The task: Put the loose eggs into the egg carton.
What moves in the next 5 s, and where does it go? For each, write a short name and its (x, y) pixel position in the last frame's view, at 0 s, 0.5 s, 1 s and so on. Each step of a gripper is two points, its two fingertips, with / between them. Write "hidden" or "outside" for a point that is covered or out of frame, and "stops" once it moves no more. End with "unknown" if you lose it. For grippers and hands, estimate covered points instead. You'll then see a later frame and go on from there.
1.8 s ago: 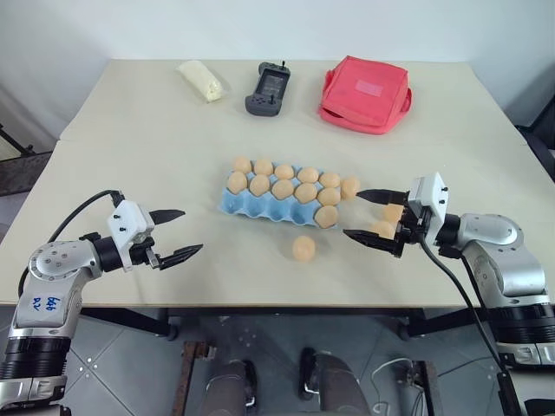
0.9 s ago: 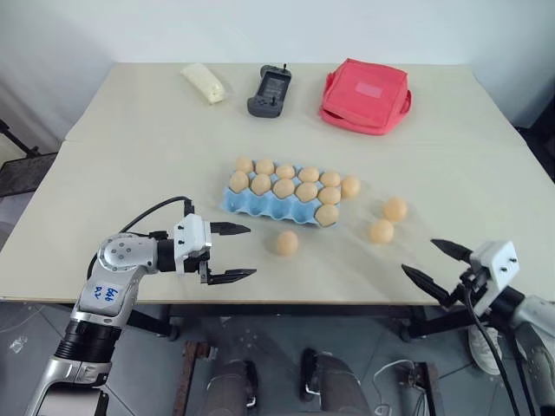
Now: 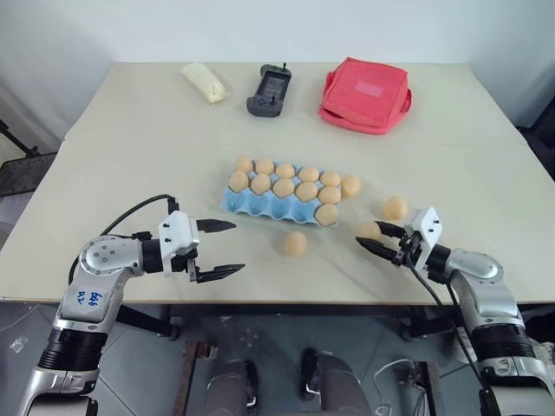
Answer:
brown egg: (369, 233) (319, 190) (309, 205) (302, 211) (299, 210) (298, 210) hidden hidden hidden hidden hidden
brown egg: (395, 209) (399, 208) (397, 209) (395, 208) (392, 207) (369, 205) (314, 204) (258, 203) (255, 201) (253, 202) (248, 202)
left gripper: (237, 225)/(246, 264) (226, 219)/(239, 257) (230, 218)/(242, 255) (242, 214)/(253, 251) (246, 212)/(256, 249) (237, 213)/(249, 249) (226, 216)/(240, 250) (214, 218)/(231, 251) (206, 219)/(223, 251) (196, 219)/(214, 249) (196, 218)/(215, 248)
right gripper: (374, 222)/(355, 237) (325, 179)/(306, 198) (360, 187)/(336, 213) (420, 213)/(388, 235) (423, 203)/(392, 222) (379, 186)/(353, 206) (324, 183)/(302, 208) (270, 179)/(251, 211) (267, 177)/(249, 210) (253, 181)/(234, 215) (251, 186)/(235, 211)

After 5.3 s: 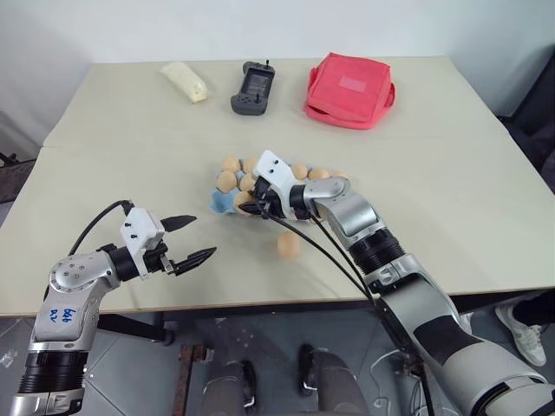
brown egg: (245, 203) (258, 189) (277, 206) (274, 206) (272, 206) (272, 206) (269, 207) (261, 207) stops
brown egg: (340, 183) hidden hidden (345, 185) (343, 184) (343, 185) (342, 188) (350, 179) (305, 189) (260, 199) (239, 202)
left gripper: (198, 218)/(217, 247) (198, 216)/(218, 245) (203, 211)/(222, 241) (215, 208)/(233, 240) (223, 208)/(240, 240) (221, 212)/(238, 243) (218, 212)/(237, 242) (211, 213)/(230, 244) (200, 215)/(220, 244) (189, 217)/(211, 244) (201, 216)/(221, 244)
right gripper: (252, 189)/(238, 206) (268, 175)/(257, 193) (307, 177)/(290, 206) (362, 186)/(341, 214) (387, 188)/(365, 213) (355, 172)/(340, 202) (346, 176)/(333, 206) (355, 167)/(340, 193) (315, 170)/(302, 199) (274, 172)/(264, 206) (310, 188)/(298, 222)

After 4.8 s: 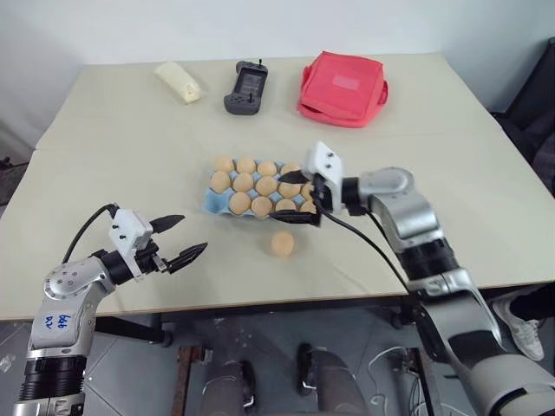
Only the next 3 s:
brown egg: (285, 209) (285, 208) (297, 208) stops
brown egg: (261, 206) (261, 205) (272, 205) stops
brown egg: (239, 203) (239, 202) (251, 201) stops
brown egg: (282, 244) (281, 242) (291, 242) (292, 241) (280, 235) (253, 217) (226, 198)
left gripper: (186, 217)/(208, 243) (224, 215)/(240, 246) (260, 229)/(276, 263) (289, 223)/(305, 248) (285, 218)/(298, 238) (242, 198)/(259, 221) (199, 178)/(220, 204)
right gripper: (277, 179)/(267, 214) (358, 202)/(344, 235) (362, 217)/(351, 257) (358, 225)/(346, 266) (354, 225)/(342, 266) (347, 217)/(335, 257) (341, 209)/(328, 248)

